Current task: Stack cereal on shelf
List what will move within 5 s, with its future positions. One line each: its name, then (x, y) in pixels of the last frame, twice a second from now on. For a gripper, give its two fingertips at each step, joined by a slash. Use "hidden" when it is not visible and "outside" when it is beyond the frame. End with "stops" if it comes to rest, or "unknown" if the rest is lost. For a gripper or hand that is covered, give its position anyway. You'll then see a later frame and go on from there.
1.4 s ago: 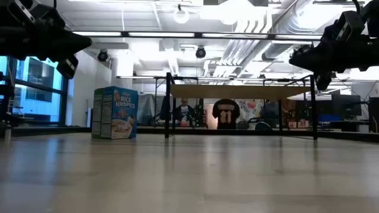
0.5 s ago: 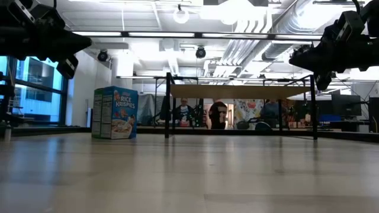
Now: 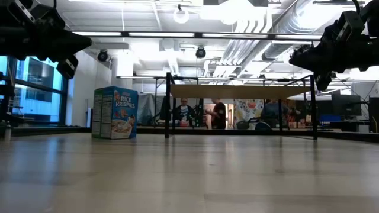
green Apple Jacks cereal box: (110, 113) (110, 113) (110, 113) (110, 113) (110, 113) (110, 113) (110, 113) (110, 113) (109, 113) (108, 113) (112, 96)
robot's left gripper: (91, 42)/(91, 42) (91, 42)/(91, 42) (91, 42)/(91, 42) (91, 32)/(91, 32) (104, 29)/(103, 21) (115, 55)/(125, 45) (111, 88)/(123, 82) (107, 93)/(118, 88) (106, 99)/(117, 96) (107, 100)/(115, 98) (113, 83)/(116, 82)

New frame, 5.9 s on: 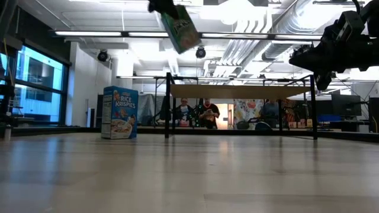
green Apple Jacks cereal box: (181, 29) (184, 44) (186, 58) (186, 63) (187, 65) stops
robot's left gripper: (175, 21)/(176, 19) (184, 45)/(184, 44) (182, 49)/(183, 47) (185, 53)/(187, 51) (187, 42)/(191, 38) outside outside (185, 33)/(185, 33) (187, 62)/(187, 62) (186, 72)/(186, 72) (184, 76)/(184, 76)

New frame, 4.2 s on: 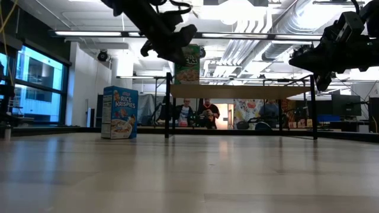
robot's left gripper: (186, 64)/(186, 64) (185, 77)/(185, 77) (185, 73)/(186, 73) (188, 72)/(188, 72) (189, 73)/(189, 73) (184, 75)/(184, 75) (191, 70)/(191, 70) (192, 67)/(192, 67) (193, 64)/(193, 64) (190, 61)/(190, 61) (165, 21)/(165, 21)

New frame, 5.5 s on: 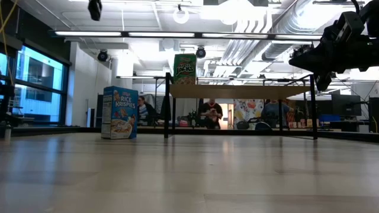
robot's right gripper: (290, 62)/(290, 62) (289, 38)/(289, 38) (275, 7)/(274, 18) outside/(312, 10) outside outside outside outside outside outside outside

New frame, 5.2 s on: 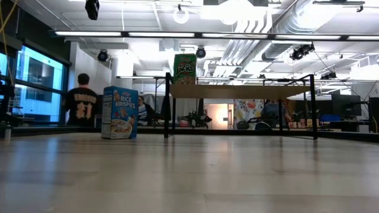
yellow Corn Pops cereal box: hidden hidden hidden hidden hidden hidden hidden (233, 23) (228, 60) (228, 66) (232, 69)
robot's right gripper: outside outside outside outside outside outside outside (241, 15)/(248, 21) (230, 52)/(235, 53) (231, 59)/(235, 60) (230, 59)/(235, 60)

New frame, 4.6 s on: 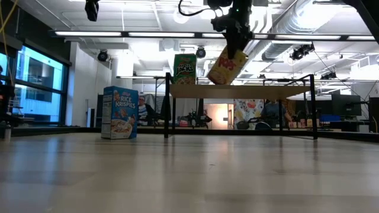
yellow Corn Pops cereal box: (227, 67) (233, 70) (238, 73) (240, 75) (240, 75) (239, 75) (238, 76) (232, 77) (230, 75) (234, 69) (288, 98)
robot's right gripper: (231, 59)/(235, 60) (230, 59)/(236, 61) (236, 51)/(242, 54) (248, 37)/(255, 42) (251, 51)/(260, 57) (254, 62)/(263, 65) (248, 73)/(257, 74) (242, 77)/(250, 78) (241, 76)/(246, 78) (251, 61)/(255, 64) (248, 42)/(252, 43)

